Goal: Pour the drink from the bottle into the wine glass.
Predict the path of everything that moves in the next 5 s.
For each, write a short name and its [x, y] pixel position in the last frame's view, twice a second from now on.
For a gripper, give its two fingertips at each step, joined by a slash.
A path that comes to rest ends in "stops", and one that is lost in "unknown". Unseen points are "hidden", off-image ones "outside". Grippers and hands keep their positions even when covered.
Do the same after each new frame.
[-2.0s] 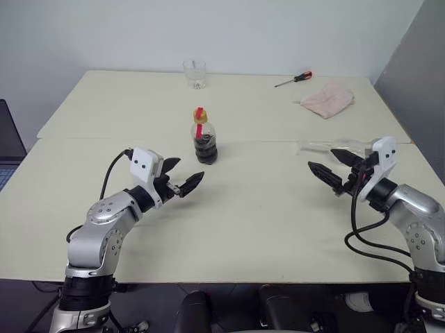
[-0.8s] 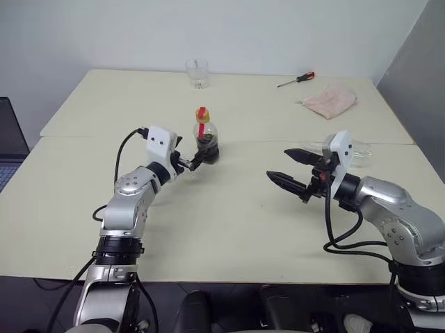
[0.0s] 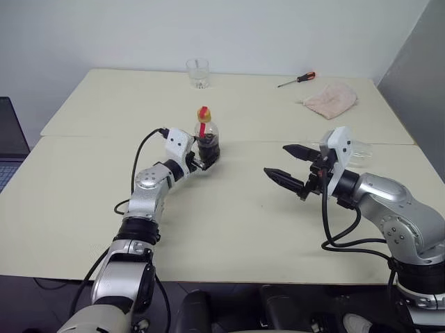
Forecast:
plastic bottle of dark drink: [207, 139] [208, 139] [211, 137] [213, 137] [217, 139] [221, 141] [227, 148] [232, 156] [236, 165] stops
yellow bottle cap with red tape: [204, 114] [206, 113] [208, 111] [210, 112] [214, 114] [218, 116] [225, 125] [231, 133] [237, 141] stops
left gripper: [197, 137]/[220, 152] [200, 137]/[223, 149] [205, 134]/[227, 143] [209, 133]/[228, 140] [213, 134]/[232, 140] [218, 135]/[236, 140] [224, 141]/[241, 147] [228, 151]/[245, 156] [231, 160]/[249, 166] stops
right gripper: [264, 169]/[282, 147] [265, 168]/[284, 146] [265, 168]/[285, 146] [264, 166]/[284, 143] [261, 157]/[283, 135] [259, 149]/[281, 127] [245, 142]/[268, 122] [235, 143]/[260, 124] [226, 143]/[251, 126] [222, 142]/[244, 129] [223, 141]/[238, 132]

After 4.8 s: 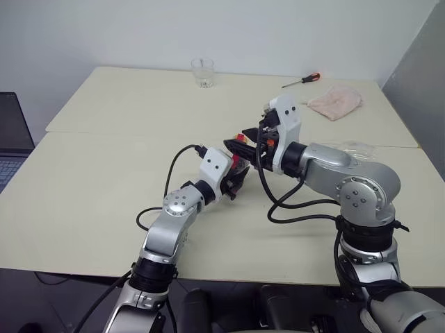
plastic bottle of dark drink: [237, 167] [235, 167] [229, 168] [228, 169] [235, 169] [237, 161] [236, 160] [236, 160] [236, 160] [236, 164] [236, 167]
yellow bottle cap with red tape: [240, 142] [238, 141] [231, 143] [229, 144] [238, 144] [239, 137] [237, 135] [238, 134] [237, 134] [237, 140] [237, 145]
left gripper: [232, 162]/[250, 166] [230, 161]/[248, 166] [224, 162]/[241, 168] [223, 163]/[240, 169] [230, 163]/[247, 169] [232, 156]/[249, 162] [232, 154]/[249, 160] [232, 154]/[249, 160] [232, 154]/[249, 159] [231, 157]/[249, 163] [231, 161]/[248, 167]
right gripper: [223, 141]/[241, 131] [224, 141]/[234, 132] [220, 146]/[224, 136] [220, 148]/[221, 133] [234, 143]/[236, 120] [225, 115]/[242, 94] [222, 128]/[247, 114] [223, 133]/[239, 124] [225, 135]/[232, 127] [227, 144]/[230, 133] [228, 148]/[229, 136]

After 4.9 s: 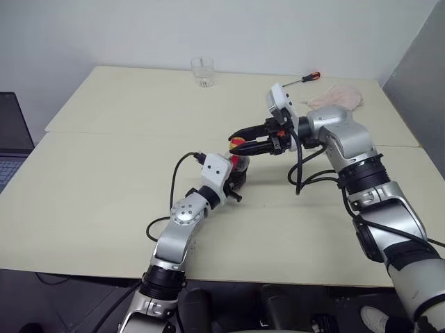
yellow bottle cap with red tape: [237, 146] [236, 143] [235, 140] [235, 139] [236, 138] [237, 138] [241, 137] stops
left gripper: [231, 162]/[248, 167] [231, 159]/[249, 164] [231, 156]/[249, 161] [232, 155]/[249, 160] [232, 155]/[249, 160] [232, 155]/[250, 160] [236, 155]/[253, 160] stops
right gripper: [229, 151]/[228, 139] [224, 137]/[234, 122] [218, 122]/[240, 105] [210, 123]/[237, 105] [207, 129]/[237, 115] [211, 126]/[237, 116] [217, 127]/[244, 114] [226, 131]/[252, 117] [241, 138]/[266, 121] [253, 145]/[275, 127] [255, 151]/[275, 130]

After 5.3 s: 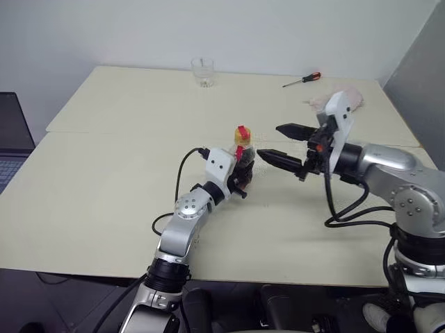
plastic bottle of dark drink: [241, 161] [250, 164] [256, 171] [257, 173] [258, 173] [258, 172] [264, 175] [272, 180] stops
yellow bottle cap with red tape: [243, 135] [249, 137] [257, 143] [260, 146] [261, 146] [261, 146] [267, 148] [275, 151] [276, 155] stops
left gripper: [238, 154]/[254, 160] [250, 157]/[265, 166] [257, 163]/[271, 173] [259, 166]/[273, 176] [259, 166]/[273, 176] [259, 166]/[273, 176] [267, 169]/[279, 180] [277, 173]/[288, 185] [277, 177]/[287, 189] stops
right gripper: [257, 151]/[275, 128] [275, 145]/[292, 121] [249, 144]/[268, 119] [240, 148]/[259, 127] [246, 143]/[257, 130] [244, 146]/[257, 130] [246, 152]/[263, 129] [252, 155]/[268, 130] [245, 153]/[259, 126] [246, 154]/[260, 127] [253, 157]/[263, 137]

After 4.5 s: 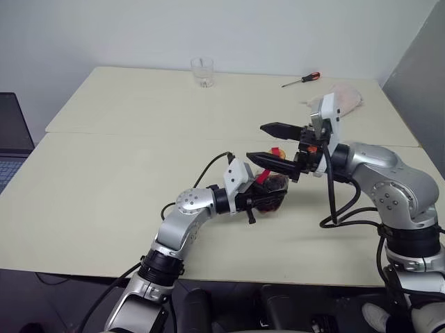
plastic bottle of dark drink: [272, 183] [272, 183] [271, 183] [272, 184] [270, 183] [259, 174] [245, 163] [224, 155] [187, 153] [149, 151] [148, 153]
yellow bottle cap with red tape: [277, 156] [276, 156] [276, 156] [287, 143] [313, 140] [384, 185] [376, 193] [375, 192] hidden hidden hidden
left gripper: [277, 178]/[287, 191] [277, 178]/[287, 191] [277, 178]/[286, 191] [277, 180]/[286, 193] [274, 179]/[285, 191] [263, 170]/[275, 180] [245, 157]/[259, 166] [220, 151]/[238, 155] [180, 151]/[199, 152] [141, 152]/[161, 149] [134, 156]/[165, 154]
right gripper: [246, 154]/[260, 127] [253, 157]/[263, 137] [261, 160]/[266, 147] [271, 147]/[276, 136] [298, 142]/[305, 134] [376, 180]/[388, 180] [367, 192]/[382, 189] [369, 161]/[406, 158] [325, 156]/[356, 147] [281, 151]/[307, 136] [280, 150]/[305, 135]

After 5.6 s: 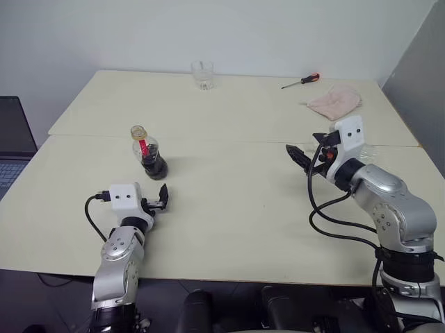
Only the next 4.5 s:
clear wine glass: [343, 153] [341, 152] [341, 152] [339, 152] [337, 151] [339, 151] [335, 132] [261, 106] [246, 134] [241, 149]
left gripper: [129, 186]/[165, 183] [190, 168]/[216, 182] [218, 157]/[238, 182] [226, 160]/[245, 186] [227, 160]/[246, 185] [223, 157]/[243, 182] [221, 157]/[242, 181] [207, 161]/[229, 182] [185, 160]/[210, 177] [181, 161]/[206, 179]
right gripper: [286, 145]/[312, 134] [296, 143]/[325, 150] [314, 141]/[327, 155] [308, 133]/[316, 156] [318, 135]/[321, 155] [321, 142]/[322, 151] [321, 129]/[324, 135] [252, 121]/[262, 121] [240, 144]/[250, 143] [236, 157]/[246, 156]

